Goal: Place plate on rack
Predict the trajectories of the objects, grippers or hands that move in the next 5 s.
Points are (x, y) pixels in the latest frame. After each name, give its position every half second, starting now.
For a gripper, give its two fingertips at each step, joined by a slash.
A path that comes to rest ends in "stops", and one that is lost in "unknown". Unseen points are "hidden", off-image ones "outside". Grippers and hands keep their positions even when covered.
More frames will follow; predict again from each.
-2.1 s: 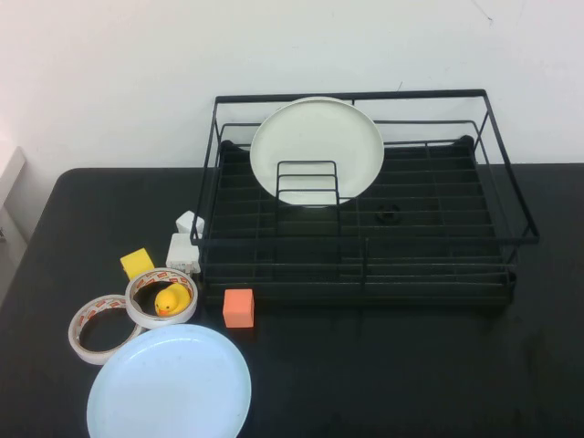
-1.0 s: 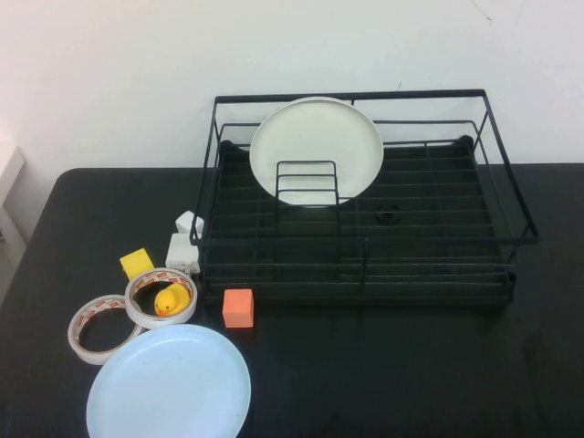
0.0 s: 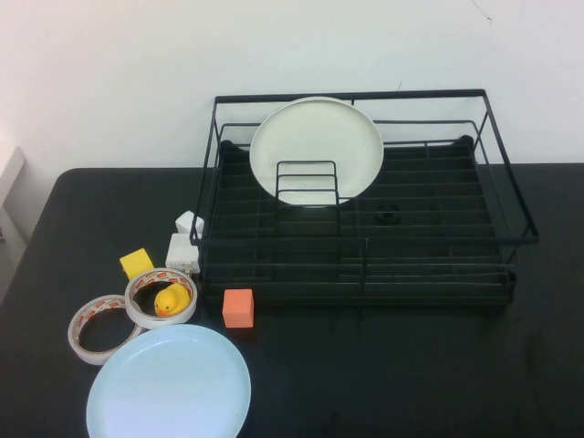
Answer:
light blue plate: (169, 390) (169, 390) (169, 390) (171, 389) (183, 387) (223, 361) (262, 336) (301, 310) (361, 368) (408, 409) (400, 385)
robot's left gripper: outside (31, 389)/(87, 373) (77, 402)/(125, 387) (94, 417)/(130, 405) (113, 414)/(117, 413) (149, 391)/(149, 391) (187, 376)/(187, 376) (202, 288)/(203, 288) (279, 338)/(279, 338) (301, 347)/(302, 347) (301, 321)/(301, 321)
robot's right gripper: outside outside outside outside outside outside outside outside (563, 358)/(574, 308) (522, 351)/(523, 300) (466, 406)/(462, 363)

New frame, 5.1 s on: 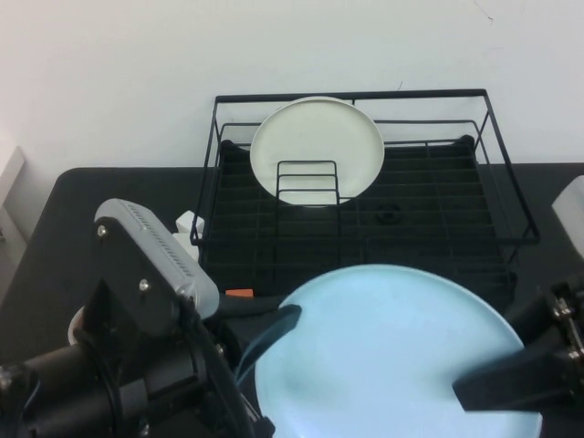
light blue plate: (399, 381) (385, 282) (342, 147) (300, 90) (302, 128) (307, 138) (311, 154) (314, 166) stops
robot's left gripper: (294, 316)/(295, 316) (236, 257)/(281, 283) (40, 198)/(42, 198) (49, 282)/(50, 282) (64, 301)/(64, 301) (67, 306)/(68, 306) (70, 307)/(70, 307) (27, 296)/(27, 296) (110, 378)/(110, 378) stops
robot's right gripper: (458, 395)/(456, 365) (441, 267)/(441, 253) (387, 91)/(387, 77) (333, 58)/(336, 48) (331, 111)/(334, 102) (336, 129)/(339, 119) (337, 104)/(352, 79) outside outside outside outside

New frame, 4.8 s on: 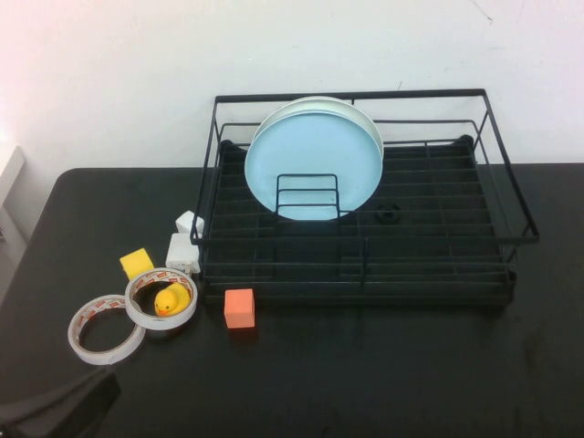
robot's left gripper: (112, 379)/(112, 379) (112, 379)/(112, 379) (112, 379)/(112, 379) (112, 379)/(112, 379) (112, 379)/(112, 379) (112, 379)/(112, 379) (112, 379)/(112, 379) (60, 352)/(60, 352) outside outside outside

